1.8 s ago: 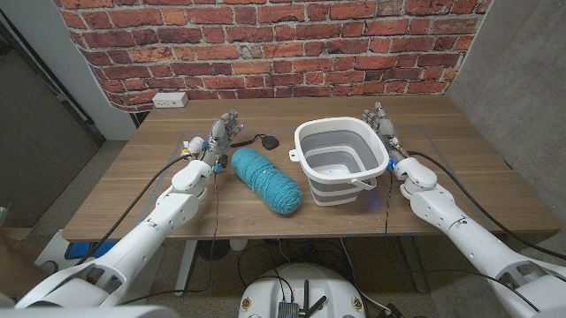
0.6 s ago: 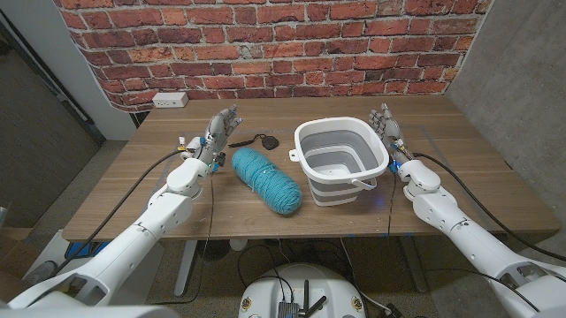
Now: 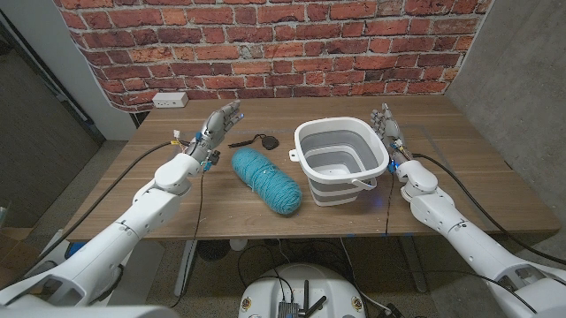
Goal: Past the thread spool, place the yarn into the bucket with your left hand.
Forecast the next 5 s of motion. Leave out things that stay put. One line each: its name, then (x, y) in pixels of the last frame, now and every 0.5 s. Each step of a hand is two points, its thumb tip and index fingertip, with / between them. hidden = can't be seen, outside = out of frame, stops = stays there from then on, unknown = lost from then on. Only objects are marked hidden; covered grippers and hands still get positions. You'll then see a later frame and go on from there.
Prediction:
left robot hand: (242, 115)/(239, 102) (241, 117)/(241, 102) (246, 121)/(250, 106) (250, 125)/(258, 110) (254, 140)/(263, 122) (251, 153)/(266, 129) (245, 163)/(268, 135) (238, 170)/(269, 142) (236, 174)/(270, 149) (239, 177)/(272, 153) (243, 182)/(274, 157)

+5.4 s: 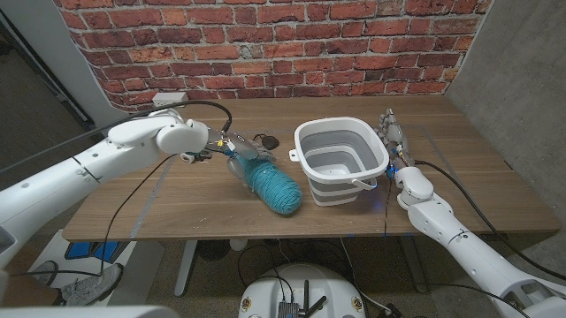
teal yarn skein: (266, 181) (266, 181) (266, 181) (267, 181) (266, 182) (264, 182) (262, 179) (259, 174) (255, 167) (250, 160) (247, 154)
left robot hand: (247, 185)/(275, 159) (250, 189)/(277, 163) (251, 190)/(278, 165) (250, 191)/(276, 166) (248, 188)/(272, 168) (246, 186)/(270, 169) (245, 181)/(268, 166) (242, 175)/(266, 160) (238, 169)/(263, 152) (233, 163)/(258, 145) (228, 156)/(255, 138)

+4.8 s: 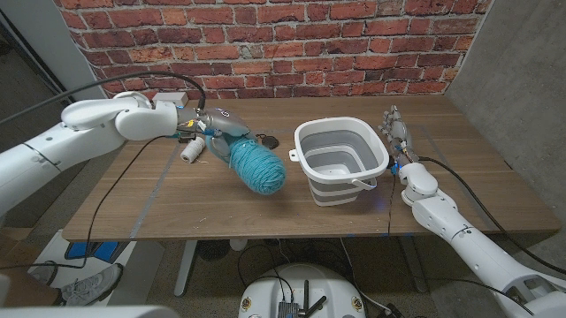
teal yarn skein: (248, 158) (247, 146) (249, 131) (254, 112) (266, 96) (284, 88) (301, 91) (314, 99) (325, 102) (333, 105) (341, 110)
left robot hand: (230, 161)/(256, 142) (228, 148)/(255, 131) (229, 132)/(258, 115) (234, 113)/(265, 95) (246, 97)/(278, 79) (264, 88)/(297, 70) (282, 88)/(316, 74) (296, 93)/(330, 83) (309, 97)/(341, 88) (317, 101)/(349, 94) (325, 104)/(357, 99)

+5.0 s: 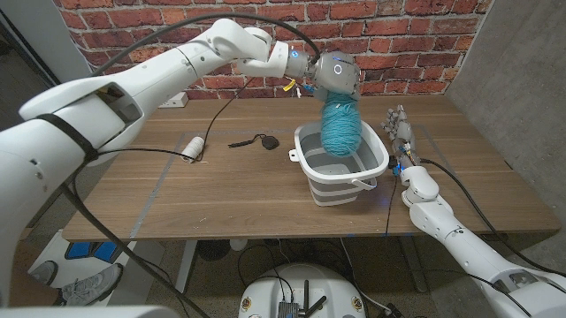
teal yarn skein: (341, 110) (346, 116) (348, 121) (350, 126) (350, 130) (346, 133) (343, 140) stops
left robot hand: (325, 104)/(357, 99) (330, 110)/(363, 109) (332, 115)/(366, 117) (334, 121)/(368, 123) (334, 125)/(368, 127) (331, 128)/(366, 130) (327, 129)/(366, 133) (328, 133)/(371, 132) (330, 134)/(374, 128) (335, 131)/(377, 121) (341, 127)/(379, 112)

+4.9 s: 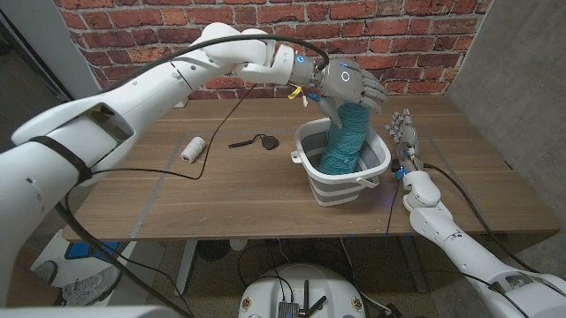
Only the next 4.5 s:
left robot hand: (341, 127)/(380, 113) (341, 129)/(374, 106) (341, 125)/(367, 96) (342, 114)/(360, 85) (339, 105)/(346, 76) (330, 98)/(328, 72) (310, 93)/(304, 74) (289, 93)/(281, 80) (272, 98)/(265, 90) (263, 104)/(257, 99)

